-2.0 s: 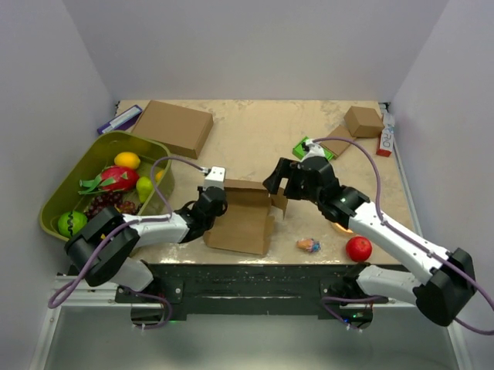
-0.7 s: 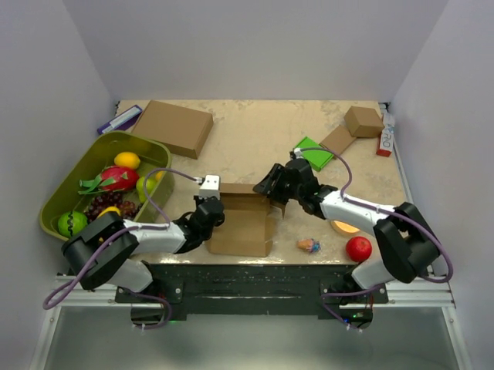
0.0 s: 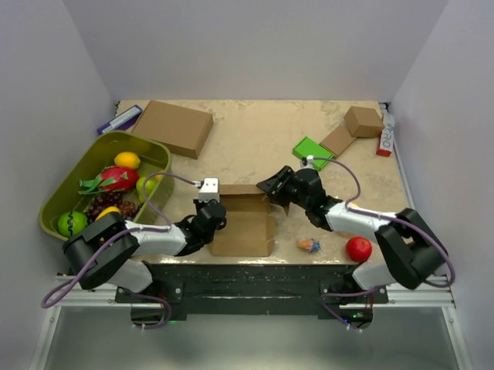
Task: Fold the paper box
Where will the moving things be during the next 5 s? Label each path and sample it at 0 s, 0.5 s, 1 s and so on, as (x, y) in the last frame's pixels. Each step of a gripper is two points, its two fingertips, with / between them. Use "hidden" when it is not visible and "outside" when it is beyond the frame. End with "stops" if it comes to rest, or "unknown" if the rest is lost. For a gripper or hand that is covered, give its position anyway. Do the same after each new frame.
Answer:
robot's right gripper: (258, 184)/(265, 191) (271, 199)/(272, 199) (277, 205)/(278, 205) (270, 200)/(270, 200) (268, 206)/(268, 206) (276, 199)/(276, 199) (275, 202)/(276, 202) (271, 203)/(271, 203) (269, 201)/(273, 201) (299, 179)/(319, 186) (285, 196)/(304, 200)

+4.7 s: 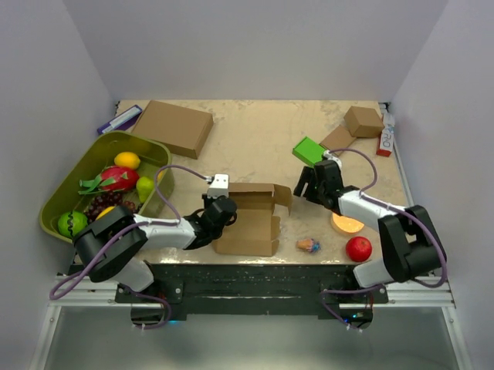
robot's right gripper: (295, 190)/(314, 197) (283, 197)/(301, 200) (278, 209)/(292, 208) (272, 215)/(285, 211) (265, 221)/(280, 213) (263, 221)/(277, 212) (265, 214)/(277, 209) (269, 206)/(278, 204) (271, 202)/(279, 201) (274, 201)/(283, 200) (277, 201)/(285, 201)

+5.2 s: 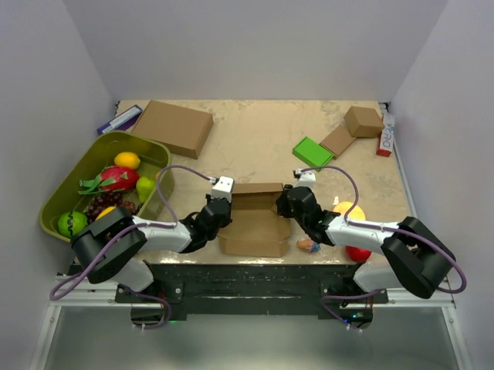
robot's left gripper: (227, 200)/(228, 201) (226, 200)/(228, 201) (225, 200)/(226, 200) (224, 201)/(226, 201) (224, 202)/(225, 202) (224, 202)/(225, 202) (224, 202)/(226, 202) (226, 202)/(227, 202) (221, 200)/(235, 203) (217, 185)/(233, 187) (232, 183)/(246, 184)
robot's right gripper: (279, 201)/(285, 201) (282, 199)/(285, 200) (279, 200)/(290, 202) (276, 205)/(292, 208) (273, 210)/(293, 211) (270, 213)/(290, 213) (274, 213)/(285, 214) (280, 212)/(284, 212) (286, 210)/(289, 210) stops

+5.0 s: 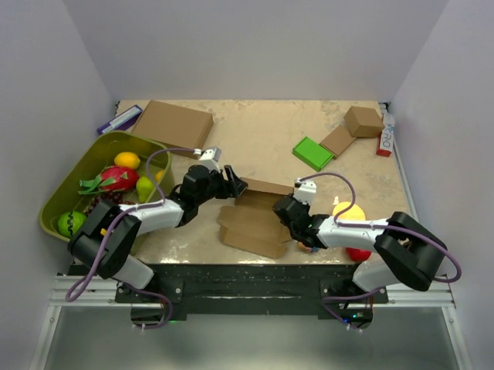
brown cardboard folding box: (259, 217) (261, 217) (261, 217) (261, 217) (261, 215) (261, 214) (261, 212) (263, 210) stops
robot's right gripper: (287, 210)/(290, 210) (282, 209)/(303, 213) (292, 209)/(312, 213) (297, 219)/(307, 221) (287, 214)/(295, 215) (287, 211)/(292, 212) (289, 210)/(293, 210) (291, 205)/(293, 205) (291, 199)/(303, 202) (293, 197)/(304, 199) (293, 196)/(297, 197)

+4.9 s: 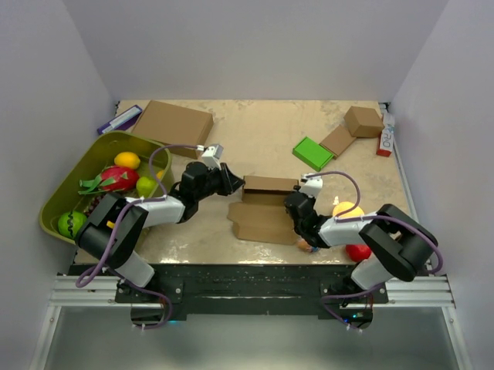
brown cardboard folding box: (266, 209) (262, 209) (256, 213) (253, 217) (252, 220) (252, 219) (252, 219) (250, 217) (246, 208) (243, 206) (245, 211)
robot's left gripper: (242, 181)/(244, 181) (241, 181)/(244, 181) (220, 171)/(237, 175) (230, 182)/(245, 189) (235, 188)/(247, 194) (231, 183)/(247, 190) (236, 182)/(252, 192) (244, 179)/(260, 192) (244, 168)/(261, 185) (242, 155)/(254, 178) (235, 158)/(245, 183)
robot's right gripper: (293, 196)/(298, 197) (294, 194)/(294, 194) (273, 195)/(274, 195) (267, 198)/(267, 197) (265, 197)/(271, 195) (268, 191)/(290, 189) (274, 191)/(296, 192) (280, 208)/(299, 210) (278, 206)/(279, 206) (269, 186)/(270, 186) (269, 190)/(270, 190)

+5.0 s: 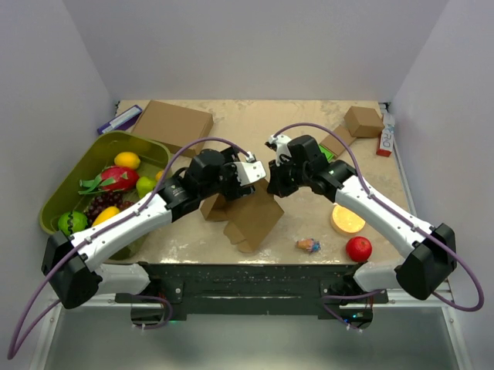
brown cardboard folding box: (245, 211) (245, 212) (250, 213) (261, 209) (264, 207) (253, 207) (251, 206) (251, 205) (250, 201) (251, 196) (253, 195)
robot's left gripper: (234, 158)/(245, 183) (237, 167)/(244, 187) (240, 177)/(242, 183) (235, 186)/(236, 187) (233, 195)/(235, 197) (232, 195)/(235, 198) (215, 167)/(232, 178) (216, 165)/(234, 175) (208, 164)/(226, 171) (207, 180)/(225, 185) (226, 189)/(227, 189)
robot's right gripper: (269, 190)/(269, 189) (268, 190)/(269, 190) (266, 188)/(269, 187) (273, 175)/(298, 167) (273, 194)/(294, 186) (272, 195)/(296, 188) (278, 197)/(297, 198) (278, 191)/(279, 191) (278, 168)/(278, 168) stops

